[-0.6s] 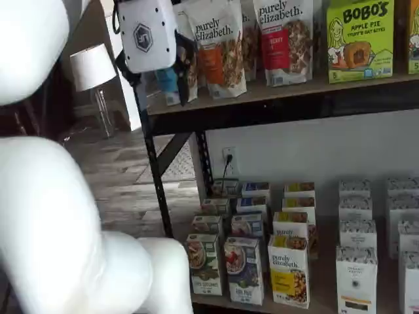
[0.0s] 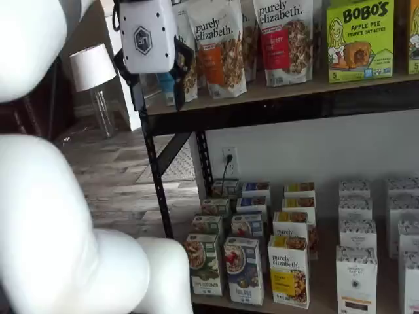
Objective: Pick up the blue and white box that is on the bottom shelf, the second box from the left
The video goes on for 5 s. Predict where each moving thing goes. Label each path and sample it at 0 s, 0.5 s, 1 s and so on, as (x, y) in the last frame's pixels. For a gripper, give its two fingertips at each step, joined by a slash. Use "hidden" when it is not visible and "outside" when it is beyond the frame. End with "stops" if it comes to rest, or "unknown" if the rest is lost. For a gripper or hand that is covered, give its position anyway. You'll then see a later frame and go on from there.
gripper: (139, 104)/(178, 103) (151, 111)/(187, 108) (164, 131)/(199, 128) (172, 155)/(204, 152) (175, 169)/(206, 167) (176, 178)/(207, 178) (178, 185)/(208, 185) (181, 189)/(209, 187) (184, 195)/(212, 196) (194, 205)/(221, 205) (201, 215)/(227, 215)

